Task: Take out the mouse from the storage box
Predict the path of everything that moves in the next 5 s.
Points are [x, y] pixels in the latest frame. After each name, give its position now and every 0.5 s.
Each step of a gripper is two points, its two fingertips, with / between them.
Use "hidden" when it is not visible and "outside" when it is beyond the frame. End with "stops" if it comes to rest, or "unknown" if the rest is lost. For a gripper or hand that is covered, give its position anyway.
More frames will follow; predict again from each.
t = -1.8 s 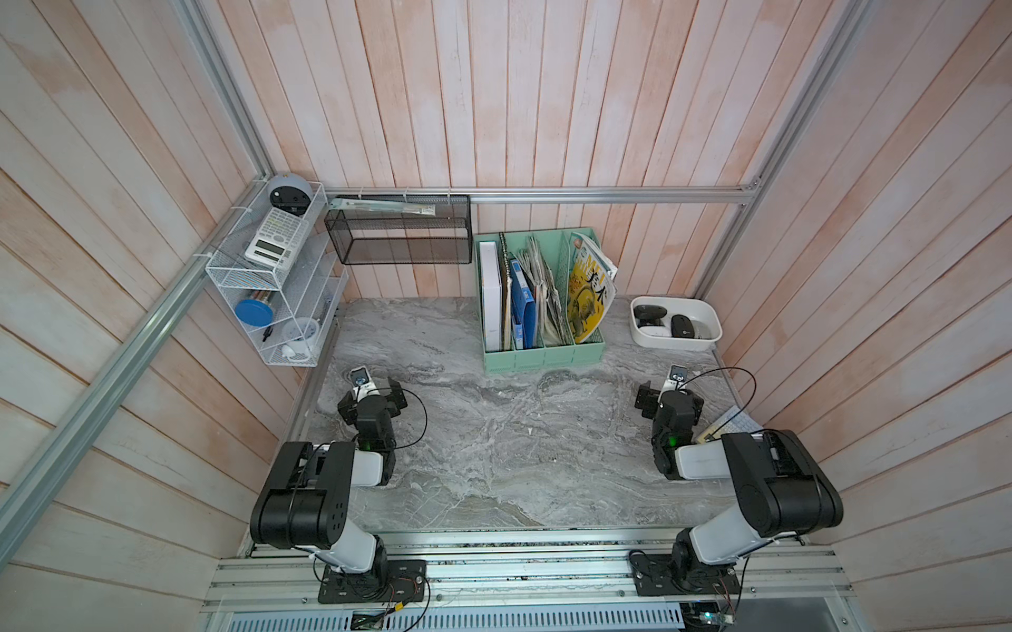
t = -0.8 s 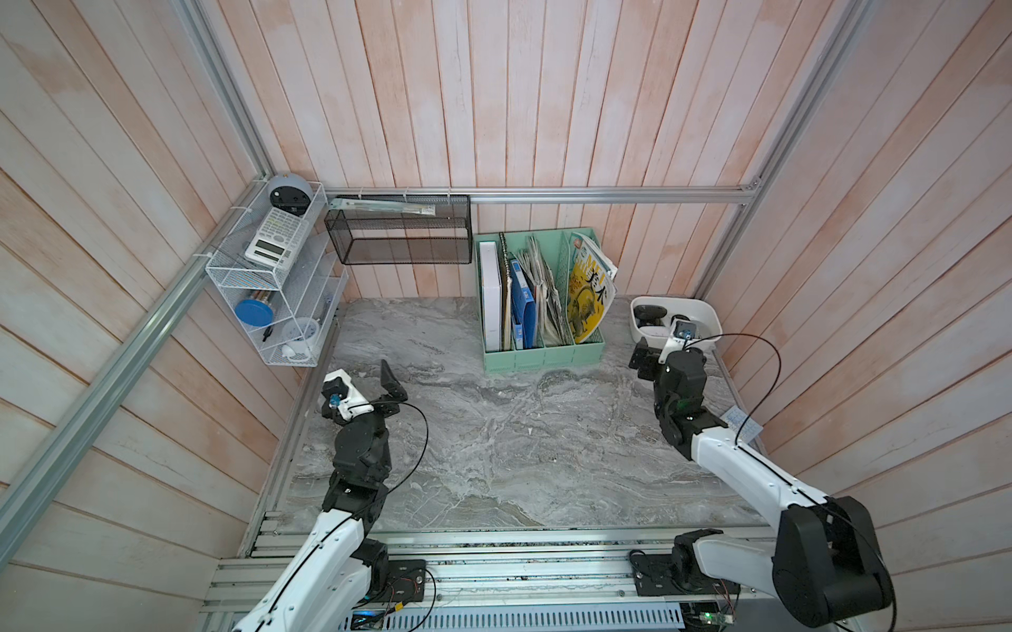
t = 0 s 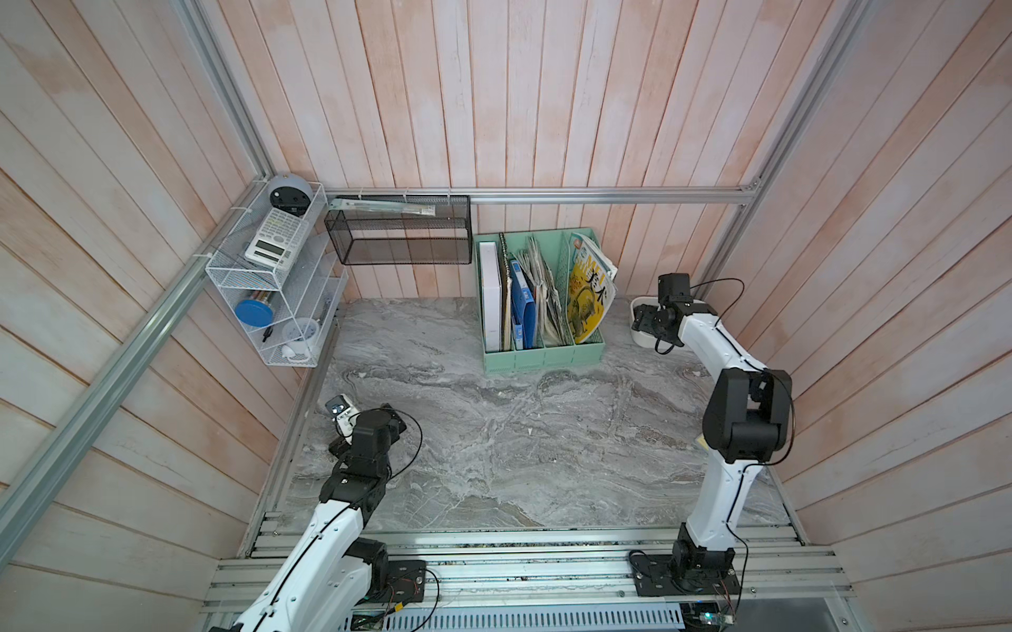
white storage box: [675, 324] [675, 324] [675, 324] [678, 331] [680, 354] [671, 375] [646, 389] [610, 401] [571, 409] [562, 413] [560, 414]
slim black mouse: hidden hidden hidden hidden hidden [679, 379] [654, 393] [628, 408] hidden hidden hidden
black mouse: [650, 313] hidden hidden hidden hidden hidden hidden hidden hidden [533, 404] hidden
pale silver mouse: hidden hidden hidden hidden [658, 359] [650, 379] [637, 387] hidden hidden [544, 434] [544, 434]
robot's left gripper: [348, 432]/[385, 406] [349, 430]/[386, 405] [349, 430]/[386, 405] [350, 430]/[386, 405] [350, 430]/[386, 405] [349, 430]/[386, 404] [349, 430]/[386, 404] [351, 431]/[387, 406] [368, 438]/[403, 412] [400, 443]/[438, 425] [461, 434]/[501, 429]
robot's right gripper: [640, 322]/[670, 333] [627, 317]/[648, 323] [622, 321]/[639, 326] [630, 328]/[636, 329] [632, 345]/[635, 345] [628, 365]/[631, 366] [596, 386]/[599, 386] [558, 411]/[561, 410] [518, 433]/[521, 432] [542, 409]/[556, 406] [589, 413]/[605, 412]

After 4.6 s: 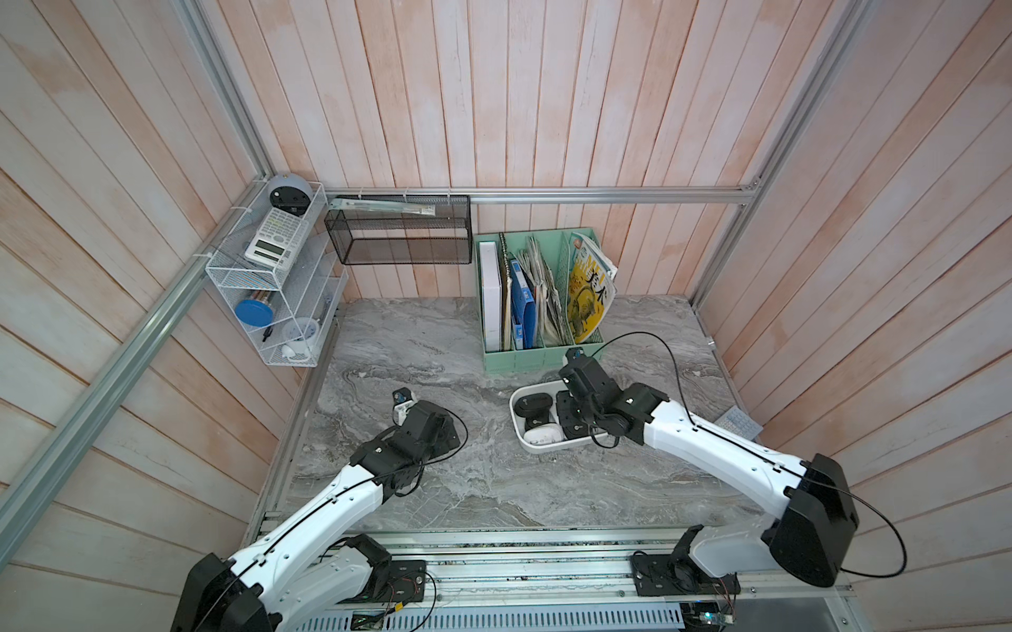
white storage box: [560, 414] [560, 414] [560, 414] [548, 415] [532, 416] [524, 411] stops
slim black mouse: hidden hidden [572, 419] [560, 421] [541, 424] [532, 418] [527, 414] stops
black mouse: [533, 404] hidden hidden hidden hidden hidden [493, 396] stops
small black mouse: [536, 419] [536, 419] [536, 419] hidden hidden hidden [496, 407] stops
pale silver mouse: [544, 434] [544, 434] [544, 434] [530, 436] [509, 436] [501, 430] [496, 424] stops
robot's left gripper: [411, 442]/[450, 427] [472, 431]/[510, 427] [494, 427]/[523, 423] [495, 422]/[510, 419] [466, 428]/[474, 427] [457, 424]/[462, 423] [470, 410]/[477, 408] [434, 415]/[464, 407] [393, 435]/[433, 423] stops
robot's right gripper: [559, 403]/[573, 401] [589, 411]/[605, 411] [589, 412]/[606, 412] [591, 409]/[608, 410] [577, 416]/[595, 416] [546, 421]/[564, 419] [533, 419]/[557, 415] [519, 422]/[548, 414] [517, 425]/[545, 417] stops

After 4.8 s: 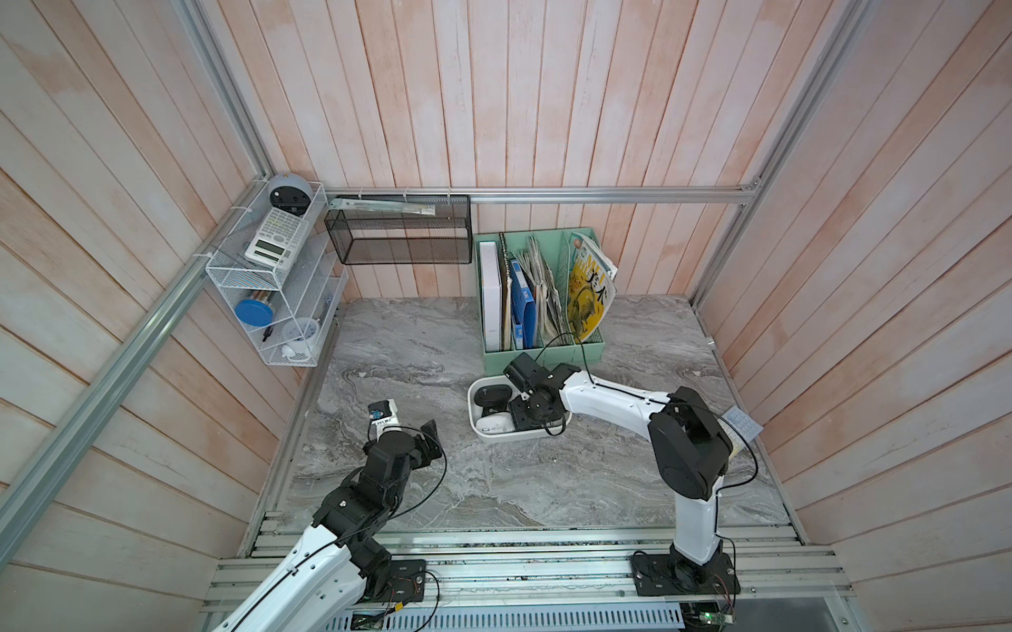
slim black mouse: [523, 414] hidden hidden hidden hidden hidden [549, 482] stops
robot's left gripper: [393, 434]/[434, 423] [393, 434]/[433, 423] [393, 433]/[433, 422] [393, 433]/[433, 422] [394, 434]/[434, 423] [398, 435]/[438, 426] [432, 407]/[475, 405] [465, 390]/[501, 401] [484, 391]/[513, 409] [486, 387]/[512, 407] [487, 386]/[504, 400]
robot's right gripper: [516, 422]/[539, 415] [516, 414]/[540, 408] [529, 441]/[553, 430] [540, 484]/[565, 472] [539, 493]/[563, 482] [536, 486]/[566, 473] [579, 436]/[613, 428] [596, 432]/[630, 430] stops

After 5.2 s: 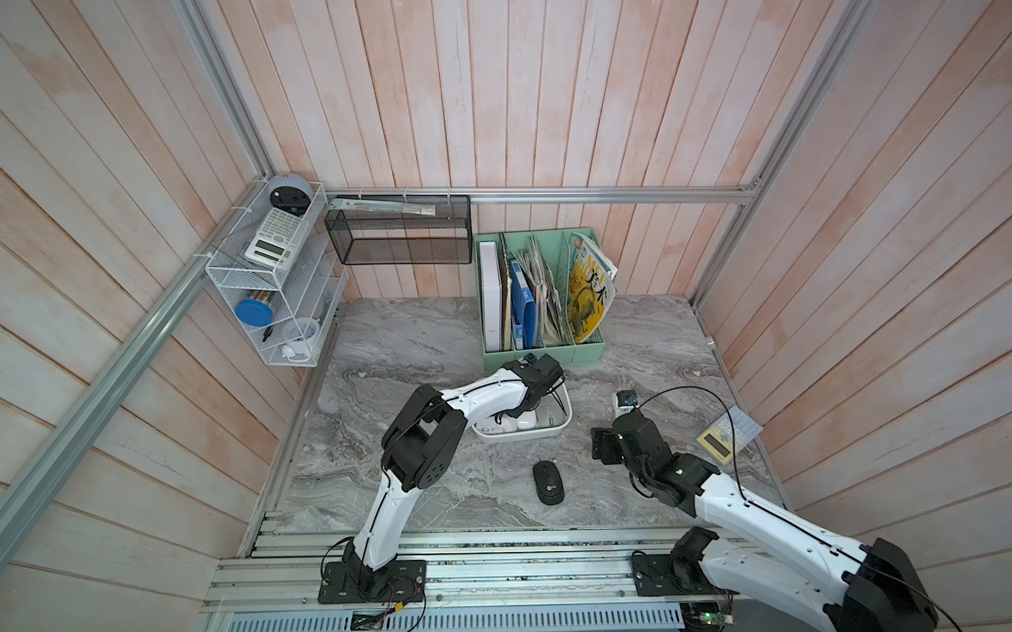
robot's left gripper: [487, 387]/[502, 399] [483, 386]/[496, 396] [483, 387]/[493, 394] [472, 377]/[484, 382] [422, 415]/[435, 417] [423, 430]/[435, 432] [429, 434]/[443, 436] [431, 435]/[453, 437] [429, 433]/[459, 432] [397, 437]/[437, 429] [396, 437]/[438, 428]
robot's right gripper: [592, 430]/[626, 428] [592, 431]/[625, 429] [592, 431]/[624, 429] [592, 431]/[625, 429] [591, 431]/[624, 429] [591, 431]/[624, 429] [590, 432]/[622, 430] [590, 432]/[622, 430] [583, 430]/[615, 427] [544, 406]/[575, 400] [511, 406]/[539, 398]

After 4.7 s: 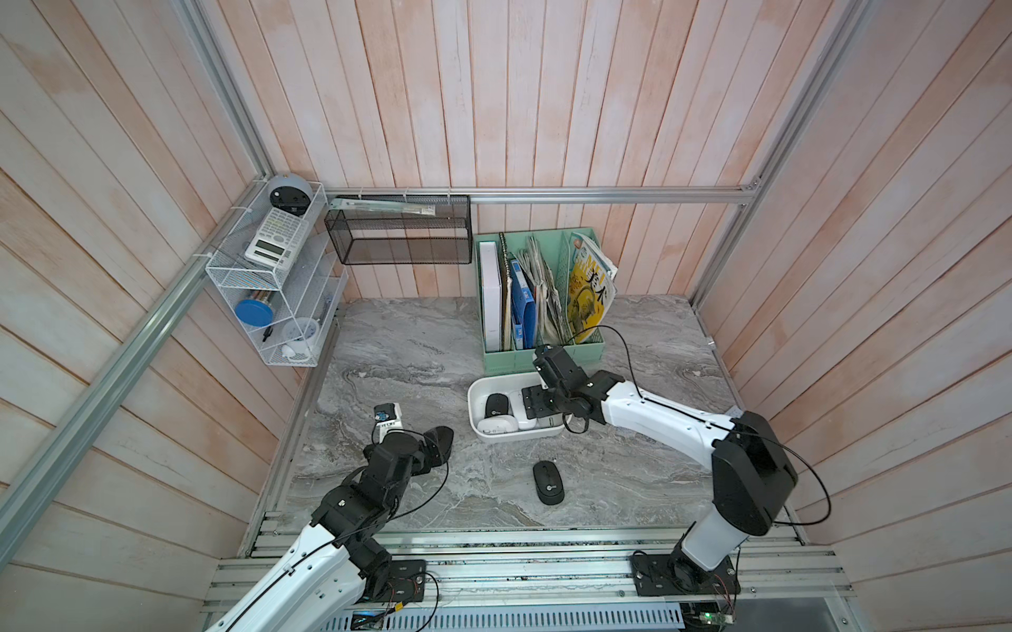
white mouse: [522, 409] [522, 409] [522, 409] [522, 409] [524, 410] [531, 411] [519, 431] [498, 463] [487, 486] stops
robot's right gripper: [524, 402]/[554, 395] [513, 412]/[541, 404] [506, 410]/[534, 402] [506, 411]/[530, 404] [510, 412]/[532, 405] [520, 410]/[543, 403] [504, 422]/[528, 412] [484, 461]/[508, 447] [470, 489]/[492, 473] stops

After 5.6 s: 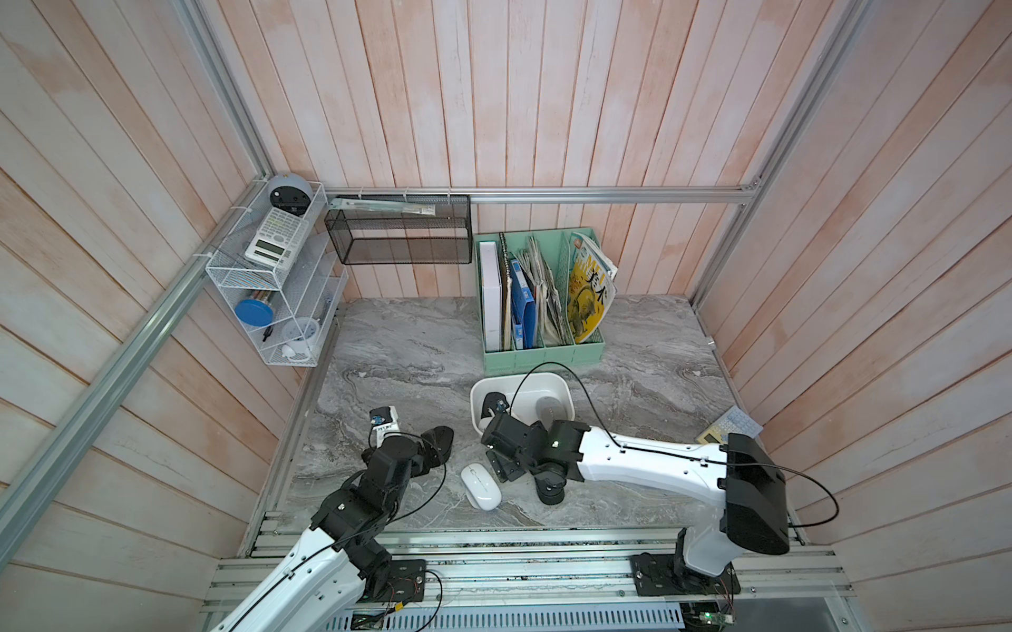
robot's left gripper: [391, 443]/[433, 432] [468, 405]/[508, 408] [487, 399]/[523, 406] [482, 404]/[517, 410] [484, 409]/[514, 413] [497, 408]/[524, 410] [500, 407]/[523, 409] [501, 397]/[524, 399] [503, 388]/[528, 389] [500, 430]/[527, 432] [509, 470]/[536, 472]
robot's right gripper: [497, 456]/[528, 437] [569, 425]/[604, 418] [579, 430]/[612, 425] stops

